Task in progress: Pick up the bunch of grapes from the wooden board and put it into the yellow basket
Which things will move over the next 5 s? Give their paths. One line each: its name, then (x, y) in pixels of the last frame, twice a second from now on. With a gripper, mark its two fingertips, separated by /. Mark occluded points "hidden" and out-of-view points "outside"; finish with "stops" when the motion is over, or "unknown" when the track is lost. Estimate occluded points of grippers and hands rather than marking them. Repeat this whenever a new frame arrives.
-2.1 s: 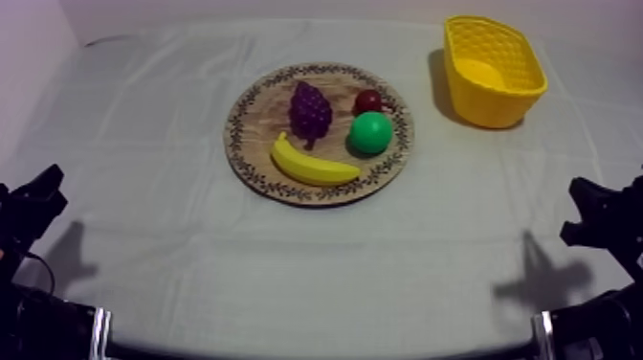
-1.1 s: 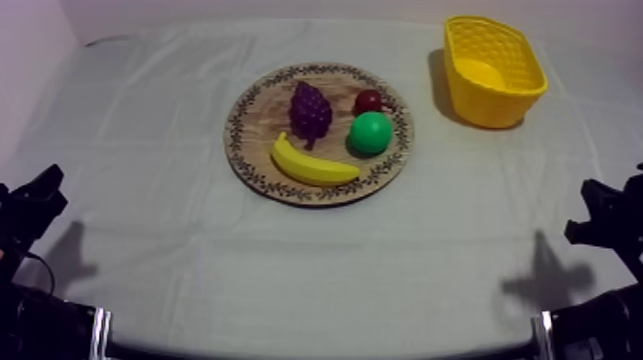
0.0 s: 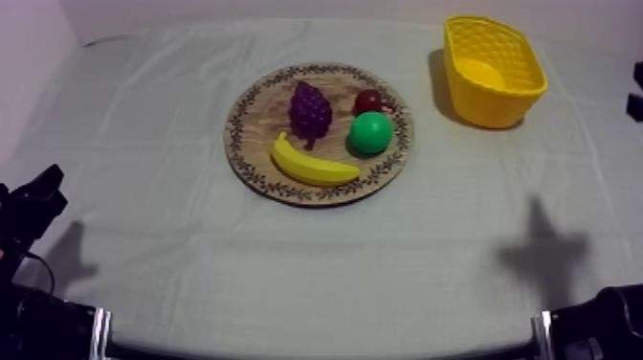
robot's right gripper: (641, 73)/(641, 73) outside outside outside outside outside outside outside outside outside outside

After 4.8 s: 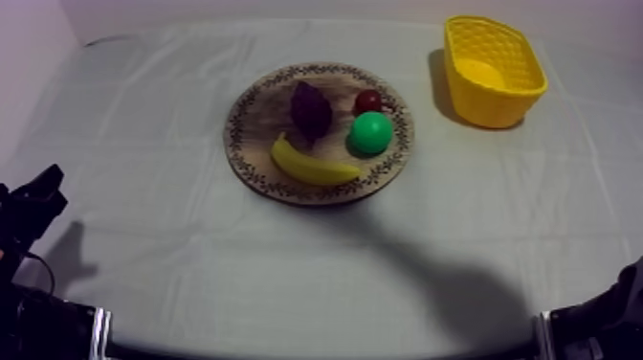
purple bunch of grapes: (310, 113) (310, 113) (310, 113) (310, 113) (310, 113) (310, 113) (311, 113) (312, 113) (318, 107) (355, 76) (408, 70)
robot's right gripper: outside (274, 9)/outside (272, 74)/(339, 55) (273, 103)/(332, 83) (275, 116)/(331, 96) (276, 121)/(331, 100) (283, 120)/(323, 103) (286, 119)/(322, 104) (291, 110)/(328, 95) (325, 79)/(364, 63) (371, 74)/(412, 56)

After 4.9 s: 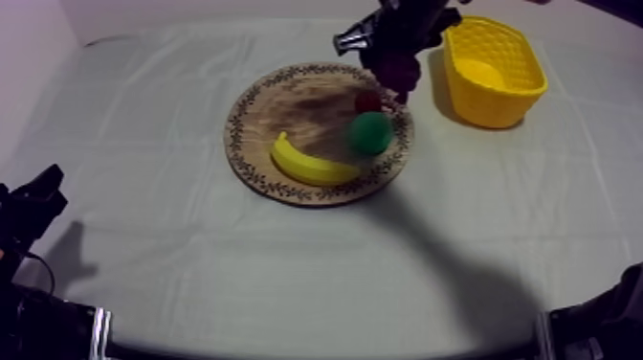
purple bunch of grapes: (394, 68) (465, 74) (524, 59) (529, 27) (511, 14) (497, 18) (491, 46) (489, 66) (483, 73) stops
robot's right gripper: (362, 73)/(402, 55) (430, 72)/(472, 57) (500, 48)/(542, 46) (502, 7)/(542, 10) outside (470, 13)/(502, 16) (465, 43)/(496, 44) (465, 60)/(496, 60) (460, 60)/(508, 62) (460, 57)/(510, 60) (477, 60)/(486, 60)

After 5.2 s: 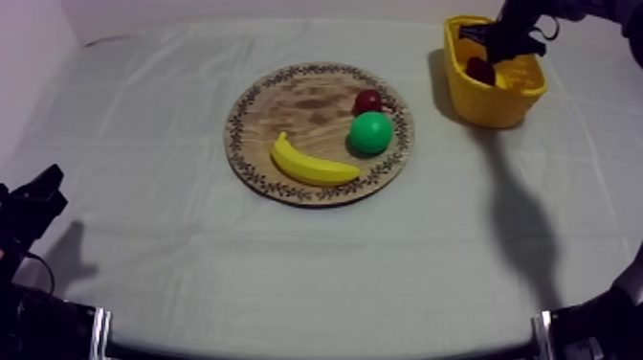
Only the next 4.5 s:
robot's right gripper: (483, 60)/(484, 60) (501, 41)/(501, 41) (536, 16)/(537, 16) (583, 39)/(584, 39) (619, 87)/(620, 87) (622, 141)/(623, 141) (604, 180)/(605, 180) (593, 194)/(593, 194) stops

